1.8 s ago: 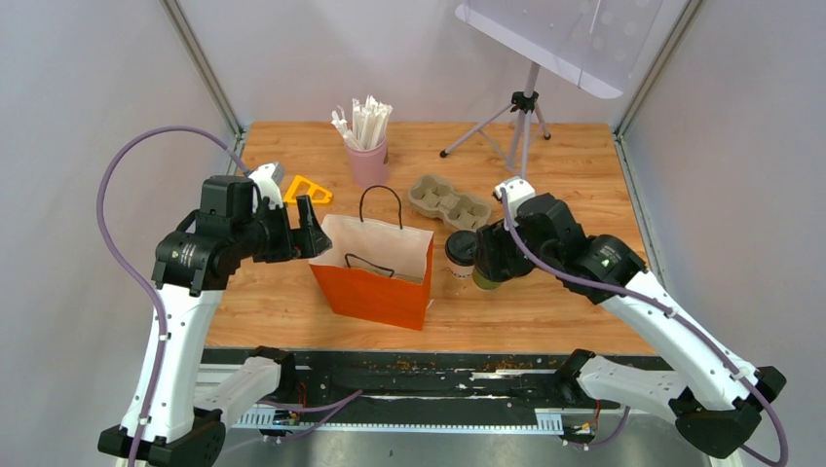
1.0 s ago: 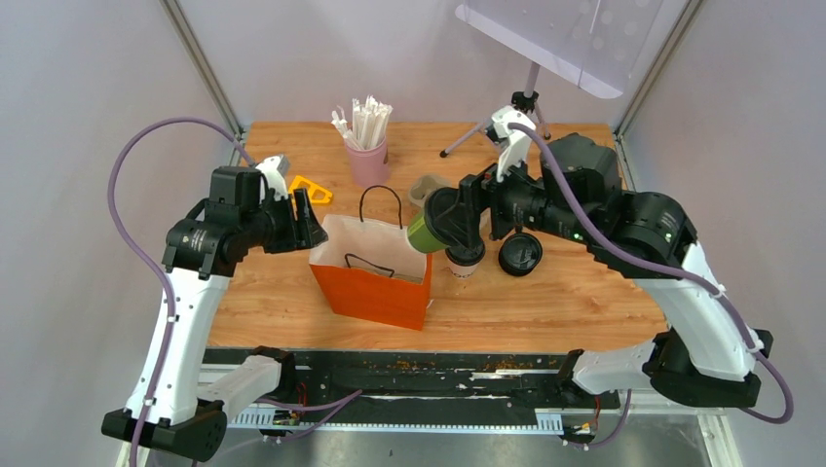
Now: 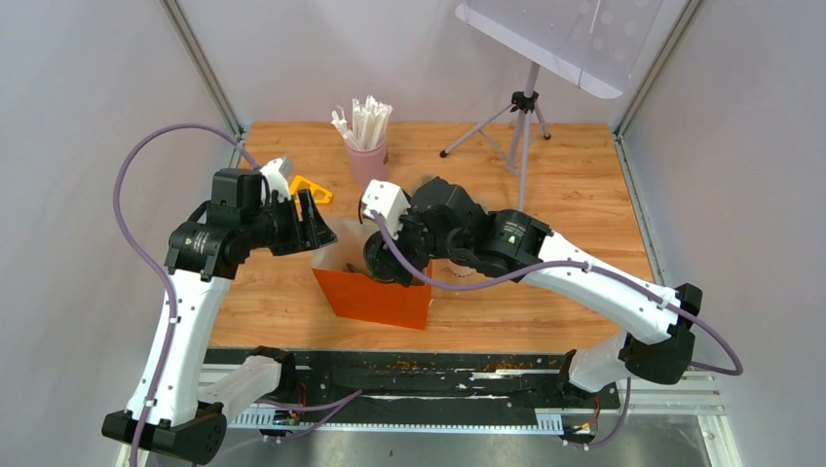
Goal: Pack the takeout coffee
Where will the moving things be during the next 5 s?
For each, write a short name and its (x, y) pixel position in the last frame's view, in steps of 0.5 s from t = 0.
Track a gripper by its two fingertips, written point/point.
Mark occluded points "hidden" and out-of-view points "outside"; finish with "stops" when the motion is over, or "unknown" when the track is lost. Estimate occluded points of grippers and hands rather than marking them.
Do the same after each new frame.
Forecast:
robot's left gripper: (311, 242)/(335, 237) (304, 253)/(321, 251) (327, 241)/(327, 241) (330, 236)/(331, 236) (308, 271)/(331, 273) (311, 289)/(334, 288) (319, 284)/(319, 284) (327, 286)/(327, 286) stops
robot's right gripper: (379, 267)/(394, 232) (376, 298)/(386, 260) (373, 290)/(382, 252) (368, 281)/(374, 244) (376, 303)/(379, 266) (370, 303)/(371, 266) (358, 306)/(359, 269) (365, 306)/(360, 271) (363, 306)/(356, 272) (365, 303)/(357, 271) (363, 298)/(355, 266)

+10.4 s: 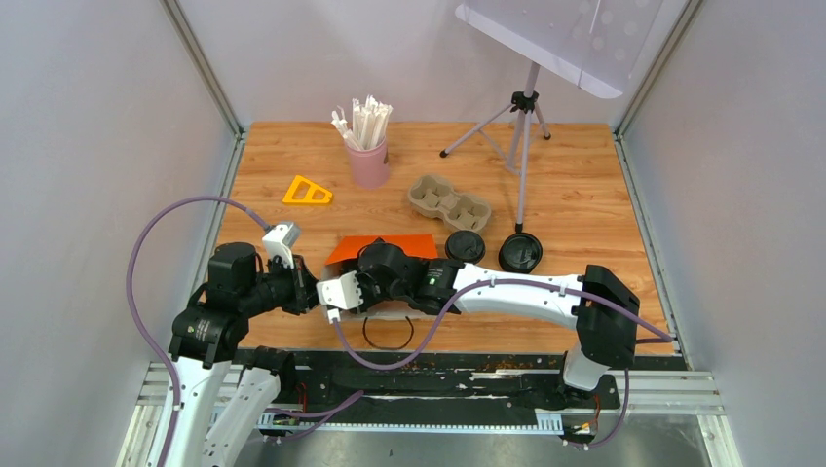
orange paper bag: (381, 277) (381, 277) (382, 277) (382, 277) (382, 276) (382, 276) (384, 278) (385, 279) (379, 284) (374, 289) (371, 292)
robot's right gripper: (362, 283)/(359, 267) (361, 279)/(360, 270) (359, 276)/(358, 272) (360, 271)/(359, 268) (358, 269)/(358, 266) (359, 271)/(358, 263) (364, 282)/(364, 270) (369, 297)/(368, 284) (368, 308)/(365, 295) (371, 317)/(367, 305) (373, 320)/(368, 308)

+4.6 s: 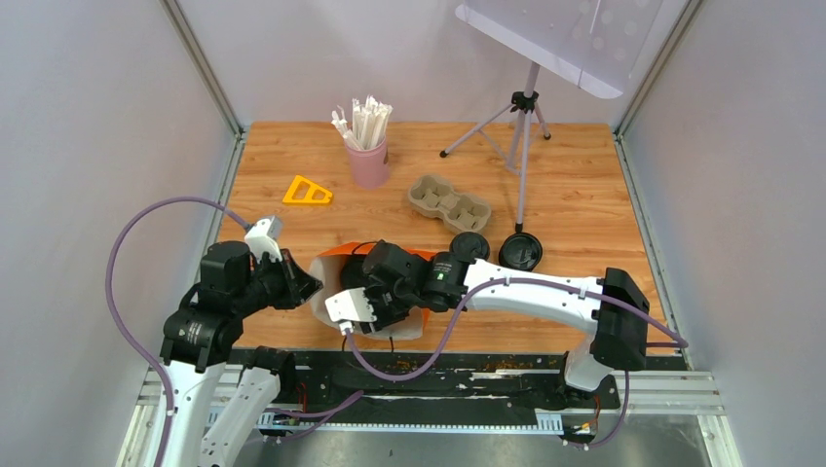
robot's right gripper: (374, 318)/(369, 307) (373, 321)/(368, 309) (370, 325)/(363, 313) (372, 324)/(366, 313) (358, 313)/(353, 300) (355, 302)/(351, 287) (358, 299)/(357, 280) (357, 304)/(355, 282) (371, 332)/(366, 310) (358, 320)/(353, 294) (350, 286)/(350, 249)

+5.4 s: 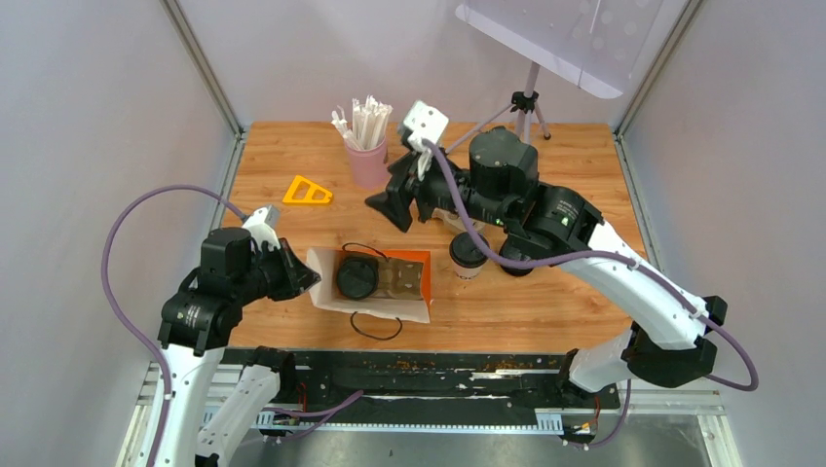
white coffee cup with black lid: (469, 255) (469, 255) (469, 255) (469, 255) (469, 255) (469, 255) (471, 254) (471, 242) (456, 226) (430, 244) (401, 259)
robot's right gripper: (369, 197)/(388, 168) (448, 193)/(479, 180) (457, 234)/(486, 222) (456, 248)/(485, 235) (454, 250)/(484, 236) (453, 252)/(482, 237) (456, 255)/(483, 238) (460, 252)/(486, 234) (451, 225)/(480, 200) (438, 256)/(465, 220) (411, 283)/(430, 240)

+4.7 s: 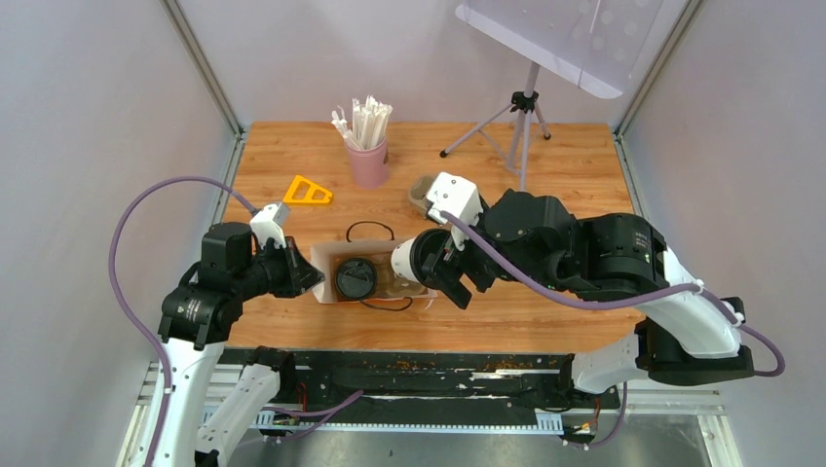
orange paper bag: (373, 271) (374, 272) (371, 282) (370, 288) (374, 276) (375, 267) (374, 268) (369, 270) stops
green coffee cup with black lid: (356, 277) (356, 278) (354, 280) (352, 280) (349, 275) (347, 271) stops
white coffee cup with black lid: (419, 259) (392, 261) (389, 271) (385, 279) (383, 270) (380, 269) (373, 270) hidden hidden hidden hidden
robot's left gripper: (323, 275)/(323, 275) (325, 274)/(325, 274) (319, 276)/(325, 276) (322, 282)/(322, 282) (327, 279)/(327, 279) (328, 278)/(328, 278) (316, 277)/(325, 278) (309, 291)/(320, 291) (301, 295)/(315, 294) (311, 288)/(320, 287) (319, 286)/(319, 286)
robot's right gripper: (429, 276)/(453, 235) (395, 281)/(409, 238) (392, 304)/(396, 262) (391, 320)/(393, 279) (388, 297)/(388, 258) (398, 301)/(390, 264) (381, 309)/(372, 272) (357, 310)/(351, 272) (354, 299)/(350, 261) (354, 297)/(351, 259) (373, 292)/(367, 254)

